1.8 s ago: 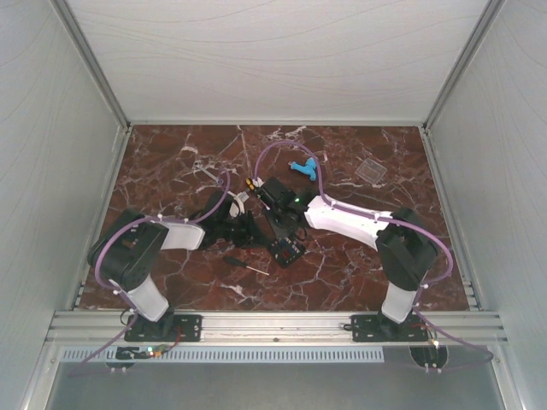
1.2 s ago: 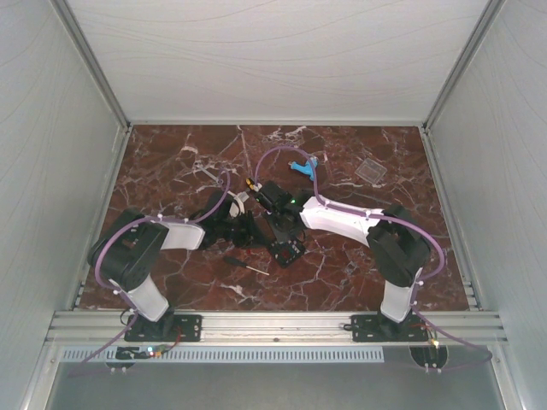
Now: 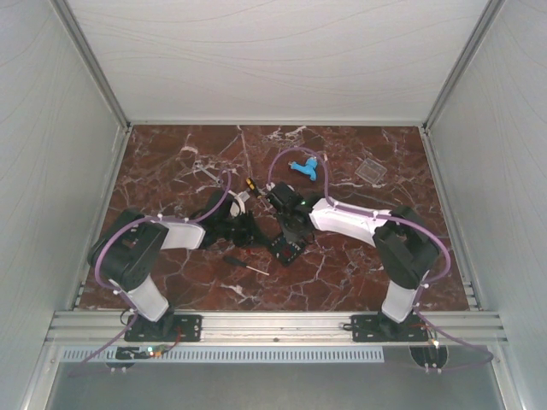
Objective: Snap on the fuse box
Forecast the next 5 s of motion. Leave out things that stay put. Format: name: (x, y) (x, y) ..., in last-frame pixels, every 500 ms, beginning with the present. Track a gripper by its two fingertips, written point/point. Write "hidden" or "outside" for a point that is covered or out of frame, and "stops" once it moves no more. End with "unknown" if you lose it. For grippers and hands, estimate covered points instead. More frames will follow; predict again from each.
robot's right gripper: (296, 244)/(297, 243) (292, 243)/(296, 241) (286, 235)/(293, 233) (281, 239)/(286, 238) (282, 242)/(284, 241) (283, 242)/(285, 241) (285, 244)/(287, 244) (287, 246)/(289, 245) (281, 242)/(283, 241) (277, 235)/(280, 234) (283, 243)/(285, 242)

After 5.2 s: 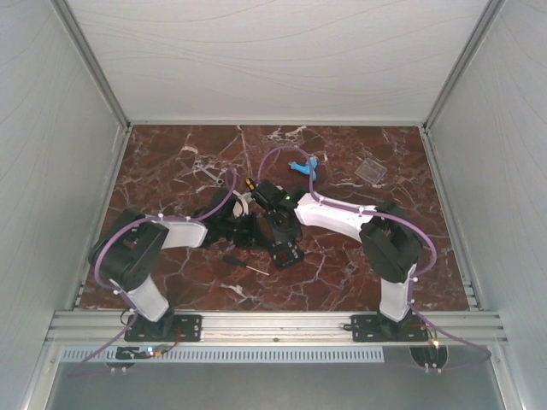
robot's left gripper: (267, 247)/(271, 246) (259, 240)/(268, 238) (238, 239)/(254, 237) (242, 245)/(257, 245) (249, 248)/(261, 249) (245, 253)/(255, 254) (246, 255)/(254, 257) (246, 256)/(253, 257) (247, 255)/(253, 257) (251, 253)/(256, 253) (251, 253)/(255, 253)
robot's right gripper: (284, 243)/(286, 242) (284, 244)/(290, 241) (289, 236)/(312, 226) (304, 238)/(333, 229) (303, 237)/(331, 228) (303, 237)/(331, 229) (303, 238)/(331, 230) stops

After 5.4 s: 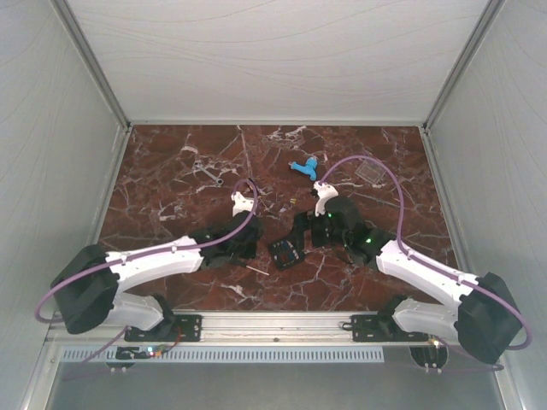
robot's left gripper: (248, 245)/(255, 246) (243, 254)/(256, 257) (248, 252)/(256, 254) (250, 252)/(256, 253) (249, 252)/(255, 254) (250, 252)/(255, 254) (251, 249)/(255, 249) (253, 226)/(258, 225) (262, 223)/(266, 221) (265, 222)/(269, 220) (267, 223)/(271, 221)
robot's right gripper: (288, 237)/(313, 228) (289, 238)/(314, 229) (290, 238)/(315, 229) (290, 239)/(316, 230) (290, 239)/(316, 229) (290, 239)/(316, 230) (286, 240)/(310, 231) (273, 248)/(292, 236) (265, 237)/(278, 226) (266, 231)/(273, 225) (268, 228)/(270, 227)

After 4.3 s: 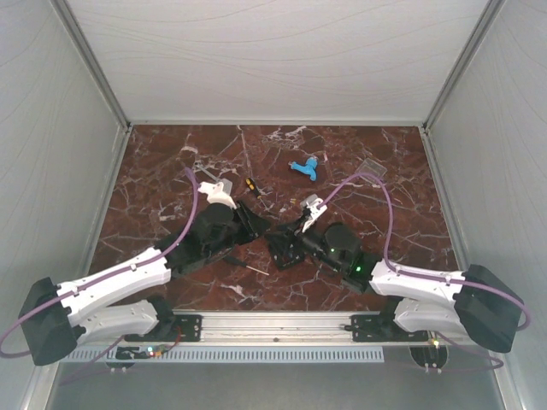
black fuse box base: (285, 252) (285, 252) (285, 252) (285, 252) (285, 252) (285, 252) (285, 252) (283, 252) (280, 253) (278, 254) (274, 255)
small red fuse: hidden hidden hidden (279, 218) (279, 232) (280, 235) (280, 234) hidden hidden hidden hidden
robot's left gripper: (265, 223)/(269, 221) (267, 223)/(271, 221) (263, 225)/(275, 222) (263, 218)/(270, 224) (275, 230)/(277, 234) (278, 235)/(279, 237) (279, 234)/(279, 235) (258, 225)/(258, 225) (260, 241)/(260, 241) (260, 244)/(260, 244) (266, 244)/(267, 244)
robot's right gripper: (266, 234)/(275, 226) (267, 229)/(271, 226) (269, 228)/(271, 227) (279, 221)/(280, 220) (279, 239)/(280, 237) (279, 242)/(279, 240) (279, 242)/(280, 239) (301, 228)/(307, 226) (310, 248)/(316, 247) (294, 263)/(300, 261) (302, 245)/(316, 243)

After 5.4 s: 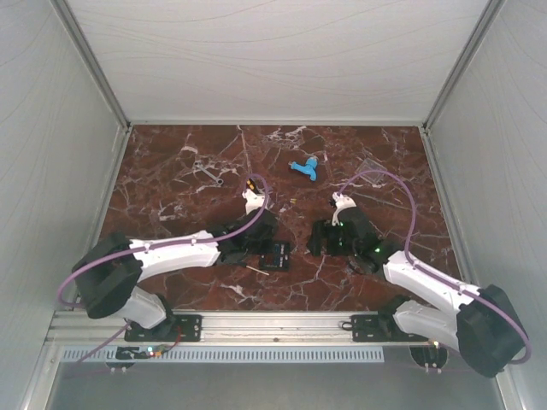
black fuse box base: (274, 255) (274, 255) (274, 256) (273, 256) (273, 256) (276, 255) (278, 253) (282, 250) (286, 247) stops
robot's left gripper: (271, 243)/(272, 243) (270, 244)/(271, 244) (270, 246)/(270, 246) (270, 246)/(270, 246) (270, 247)/(271, 247) (272, 245)/(273, 245) (276, 245)/(277, 245) (276, 245)/(277, 245) (286, 239)/(287, 239) (279, 244)/(284, 245) (269, 238)/(283, 239)

